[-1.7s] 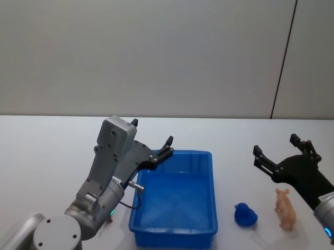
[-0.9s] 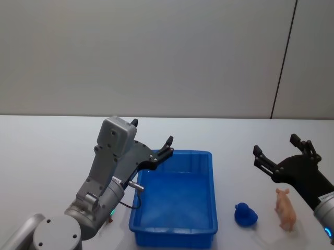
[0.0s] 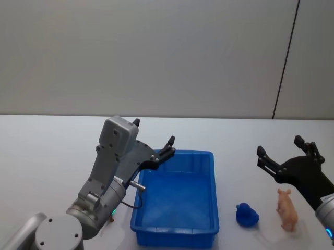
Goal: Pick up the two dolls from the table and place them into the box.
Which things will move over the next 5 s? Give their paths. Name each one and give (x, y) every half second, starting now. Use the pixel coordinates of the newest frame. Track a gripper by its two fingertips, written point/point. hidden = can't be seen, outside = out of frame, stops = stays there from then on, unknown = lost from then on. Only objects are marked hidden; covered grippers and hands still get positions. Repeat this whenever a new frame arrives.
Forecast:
pink toy pig: (285, 209) (285, 209) (285, 209) (285, 209) (285, 209) (285, 209) (282, 208) (281, 201) (265, 182) (246, 169) (212, 179)
robot's right gripper: (257, 151)/(292, 141) (267, 161)/(303, 153) (273, 180)/(307, 173) (272, 201)/(306, 195) (269, 215)/(302, 209) (265, 215)/(293, 210) (272, 214)/(285, 212) (274, 206)/(287, 204) (261, 185)/(274, 182) (236, 176)/(248, 171) (204, 173)/(214, 166)

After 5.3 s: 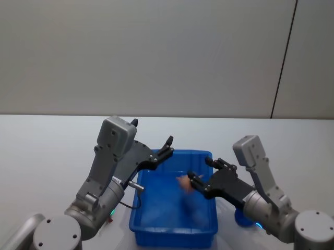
pink toy pig: (191, 185) (160, 202) stops
blue rubber duck: (245, 215) (245, 215) (245, 215) (245, 215) (246, 215) (246, 214) (247, 214) (244, 208) (229, 194) (212, 178) (187, 174)
robot's right gripper: (190, 174)/(205, 162) (186, 173)/(211, 156) (207, 173)/(234, 158) (225, 186)/(254, 171) (228, 204)/(255, 188) (228, 211)/(252, 197) (232, 209)/(245, 201) (233, 203)/(239, 200) (225, 182)/(230, 178) (204, 168)/(208, 164) (184, 169)/(189, 165)

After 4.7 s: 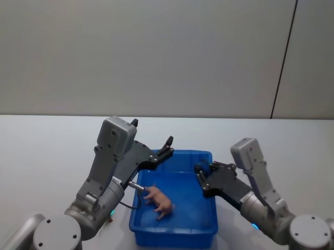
blue rubber duck: (205, 171) (175, 177) (162, 177) stops
robot's left gripper: (135, 121)/(168, 137) (135, 121)/(168, 137) (135, 121)/(168, 137) (135, 121)/(168, 137) (135, 121)/(168, 137) (135, 121)/(168, 137) (128, 122)/(161, 136) (109, 133)/(142, 141) (94, 150)/(127, 154) (89, 166)/(121, 168) (91, 174)/(121, 175)
robot's right gripper: (196, 168)/(200, 165) (176, 170)/(185, 163) (169, 167)/(190, 152) (184, 161)/(210, 145) (211, 159)/(240, 146) (233, 162)/(263, 152) (239, 163)/(270, 154) (241, 164)/(272, 154) stops

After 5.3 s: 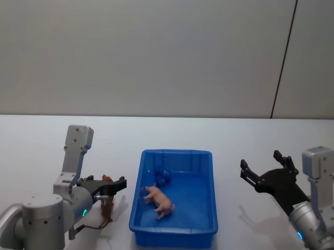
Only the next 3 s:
brown toy lion: (107, 199) (106, 199) (104, 192) (108, 175) (121, 157) (145, 149) (183, 195)
robot's left gripper: (91, 178)/(121, 179) (95, 182)/(113, 183) (96, 179)/(109, 180) (102, 155)/(114, 158) (122, 135)/(134, 140) (148, 128)/(159, 134) (173, 126)/(190, 139)

